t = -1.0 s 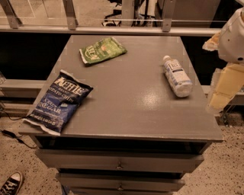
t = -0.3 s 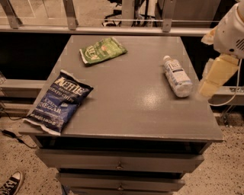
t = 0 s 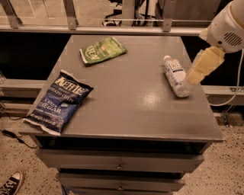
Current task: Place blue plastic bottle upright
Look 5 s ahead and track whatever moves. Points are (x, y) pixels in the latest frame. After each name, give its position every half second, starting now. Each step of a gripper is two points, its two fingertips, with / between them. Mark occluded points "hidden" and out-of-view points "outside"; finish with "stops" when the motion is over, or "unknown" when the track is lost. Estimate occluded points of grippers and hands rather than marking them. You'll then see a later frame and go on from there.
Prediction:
clear plastic bottle with blue label: (178, 77) (178, 77) (178, 77) (178, 77) (178, 77) (178, 77) (179, 77) (180, 75) (182, 70) (178, 59) (174, 50)
robot gripper with yellow fingers: (186, 86)/(199, 37) (160, 74)/(182, 37) (137, 70)/(169, 43) (138, 71)/(177, 49) (145, 72)/(186, 56) (152, 73)/(185, 61) (160, 74)/(184, 66) (165, 73)/(184, 67) (167, 67)/(185, 62) (161, 57)/(174, 50) (158, 46)/(166, 39)

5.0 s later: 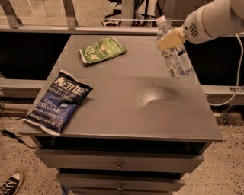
clear plastic bottle with blue label: (174, 50) (179, 41) (173, 39) (159, 39) (151, 43) (148, 51) (148, 55) (148, 57) (149, 58) (149, 56) (150, 55)
robot gripper with yellow fingers: (158, 46)/(166, 39) (167, 36)/(172, 30) (164, 34)/(168, 26) (151, 38)/(156, 27) (143, 46)/(148, 31) (141, 53)/(145, 37) (140, 56)/(145, 41) (141, 58)/(146, 43) (141, 58)/(146, 45) (142, 60)/(149, 44) (144, 67)/(155, 39)

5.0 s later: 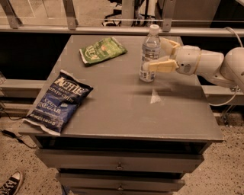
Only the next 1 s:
robot gripper with yellow fingers: (144, 67)/(155, 39) (159, 73)/(173, 41) (175, 78)/(191, 42)

